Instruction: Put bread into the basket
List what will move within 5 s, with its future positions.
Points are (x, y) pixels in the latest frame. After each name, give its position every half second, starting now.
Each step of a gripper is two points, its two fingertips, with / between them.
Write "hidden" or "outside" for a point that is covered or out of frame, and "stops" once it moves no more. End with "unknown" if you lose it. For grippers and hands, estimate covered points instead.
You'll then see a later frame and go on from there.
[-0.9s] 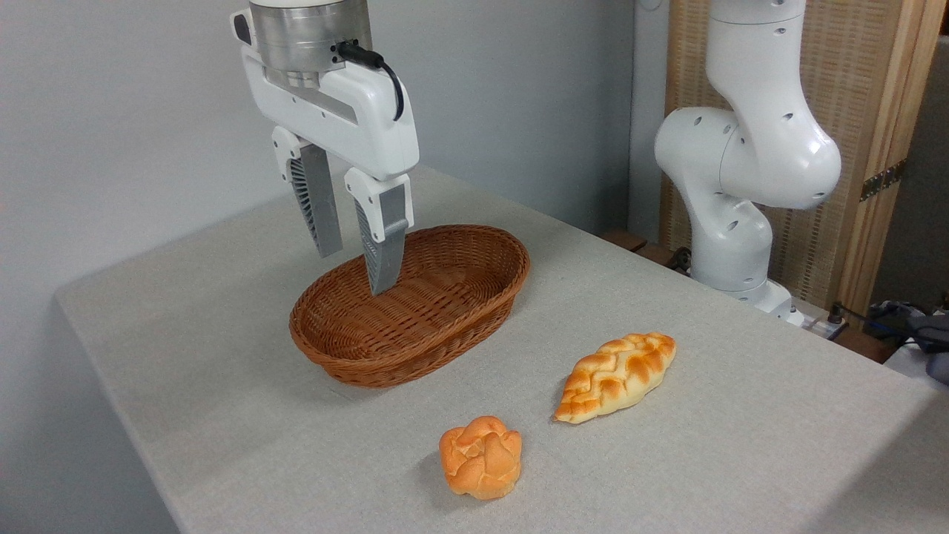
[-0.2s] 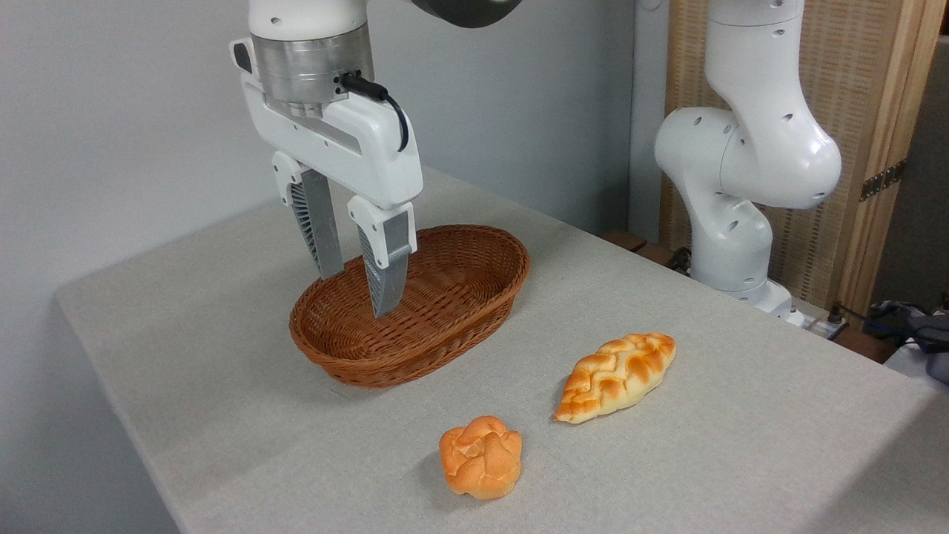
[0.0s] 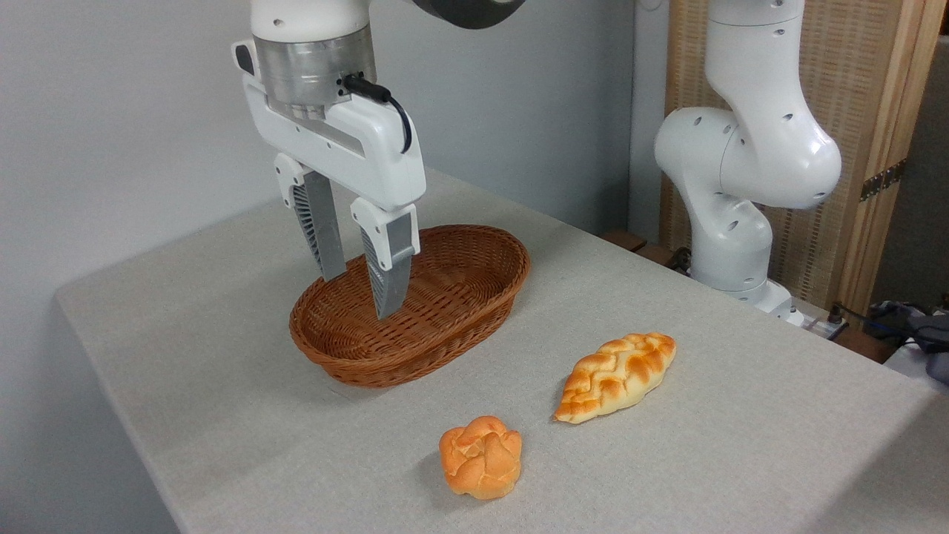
round orange bread roll: (480, 457) (480, 457) (480, 457) (480, 457) (479, 459) (479, 460) (468, 424) (454, 380) (408, 279) (367, 286) (362, 306)
robot gripper: (335, 276)/(389, 316) (374, 301)/(427, 340) (411, 381)/(454, 436) (450, 420)/(491, 462) (459, 439)/(498, 481) (461, 443)/(497, 485) (449, 409)/(483, 445) (433, 365)/(466, 394) (390, 267)/(418, 292) (350, 274)/(377, 299) (336, 275)/(372, 303)

